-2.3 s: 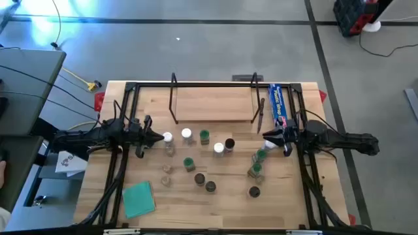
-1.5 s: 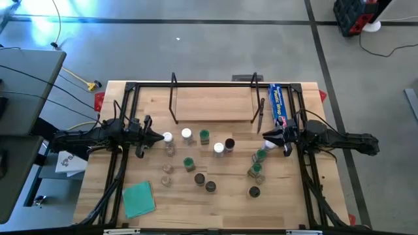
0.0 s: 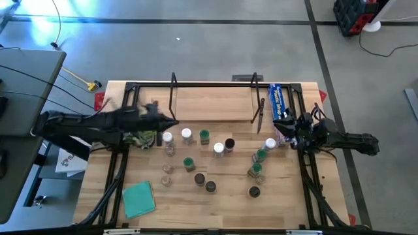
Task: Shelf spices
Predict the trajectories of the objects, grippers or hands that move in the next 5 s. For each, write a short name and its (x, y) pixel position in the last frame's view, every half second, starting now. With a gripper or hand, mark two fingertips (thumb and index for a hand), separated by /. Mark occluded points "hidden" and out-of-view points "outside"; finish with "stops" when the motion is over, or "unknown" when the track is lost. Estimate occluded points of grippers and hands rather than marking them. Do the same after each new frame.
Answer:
white-capped spice jar: (187, 136) (187, 136) (187, 136) (187, 136) (187, 136) (188, 133) (190, 114) (191, 96) (191, 88) stops
human hand: outside outside outside outside outside outside outside (144, 232)/(140, 228) (143, 231)/(139, 225) (142, 229)/(139, 221) (143, 227)/(140, 218)
robot's left gripper: (180, 122)/(180, 123) (186, 143)/(185, 144) (188, 135)/(186, 140) (189, 127)/(183, 138) (187, 131)/(183, 140) (188, 130)/(186, 138) (185, 107)/(185, 114) (187, 88)/(189, 94) (184, 84)/(186, 90) stops

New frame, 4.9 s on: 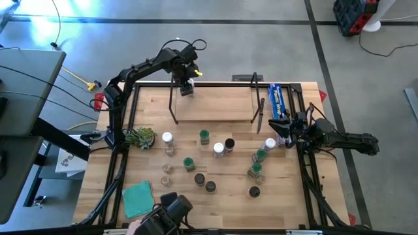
white-capped spice jar: (168, 140) (168, 140) (168, 140) (168, 140) hidden hidden hidden hidden (197, 109) (194, 105) (191, 101)
human hand: (142, 228)/(140, 220) (150, 226)/(143, 211) outside outside outside outside outside outside outside outside (162, 234)/(159, 228)
robot's left gripper: (186, 82)/(188, 90) (178, 71)/(180, 82) (177, 93)/(178, 105) (160, 130)/(159, 141) (161, 131)/(156, 140) (173, 132)/(166, 140) (176, 135)/(170, 143) (177, 135)/(173, 142) (191, 111)/(190, 120) (189, 98)/(189, 106) (187, 92)/(188, 100)

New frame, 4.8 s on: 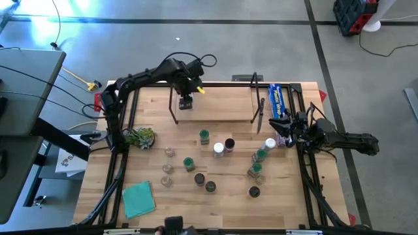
human hand: (163, 234)/(158, 230) (162, 233)/(160, 225) (161, 232)/(159, 223) (161, 232)/(158, 222) (161, 232)/(157, 221) (161, 232)/(157, 220) (161, 232)/(157, 220) (161, 232)/(157, 220) (161, 232)/(157, 219) outside outside
robot's left gripper: (187, 94)/(188, 102) (189, 90)/(190, 98) (187, 88)/(189, 97) (187, 87)/(188, 95) (187, 87)/(188, 96) (187, 87)/(188, 96) (187, 87)/(188, 95) (187, 87)/(189, 95) (185, 85)/(187, 95) (185, 82)/(187, 93) (185, 103)/(188, 114)

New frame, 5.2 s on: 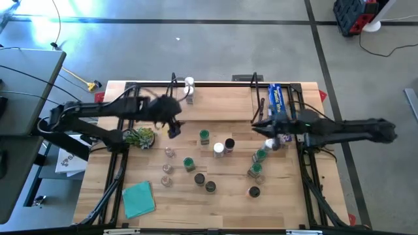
robot's left gripper: (180, 111)/(184, 123) (174, 120)/(179, 132) (171, 127)/(176, 139) stops
robot's right gripper: (248, 130)/(248, 127) (223, 141)/(223, 132) (219, 155)/(218, 145) (220, 153)/(216, 144) (213, 147)/(214, 137) (214, 149)/(218, 138) (210, 150)/(215, 140) (212, 143)/(217, 133) (213, 148)/(219, 138) (218, 146)/(221, 134) (214, 142)/(218, 132)

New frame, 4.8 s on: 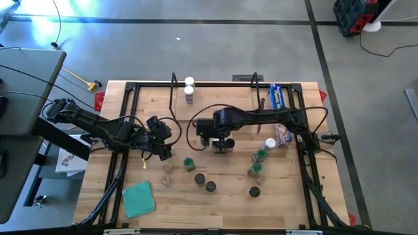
white-capped spice jar: (219, 148) (217, 140) (219, 146) (217, 143) (203, 113) (192, 112) (189, 110) (188, 108) stops
robot's left gripper: (171, 129)/(176, 141) (171, 130)/(176, 142) (171, 131)/(176, 143) (171, 132)/(175, 144) (161, 127)/(165, 139) stops
robot's right gripper: (216, 142)/(217, 129) (216, 144)/(222, 134) (217, 146)/(222, 136) (217, 141)/(219, 134) (203, 112)/(204, 104) (194, 111)/(194, 104) (192, 111)/(192, 104) (191, 110)/(191, 101) (191, 110)/(191, 101) (190, 106)/(190, 96) (200, 115)/(200, 109)

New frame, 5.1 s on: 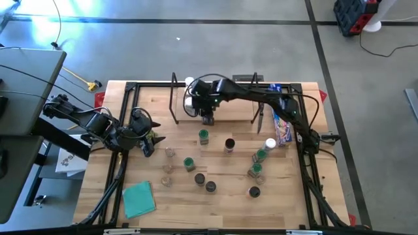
robot's left gripper: (161, 125)/(165, 137) (161, 125)/(165, 137) (161, 125)/(165, 136) (161, 125)/(165, 136) (161, 124)/(165, 136) (161, 125)/(165, 136) (161, 125)/(165, 136) (161, 125)/(165, 136) (161, 125)/(165, 136) (162, 128)/(166, 141) (181, 110)/(183, 121)
robot's right gripper: (201, 116)/(201, 112) (196, 110)/(196, 109) (194, 104)/(194, 104) (194, 118)/(194, 118) (188, 111)/(188, 111) (187, 107)/(187, 107) (187, 104)/(187, 104) (187, 102)/(187, 102) (185, 105)/(185, 105) (215, 133)/(215, 133) (241, 136)/(241, 136)

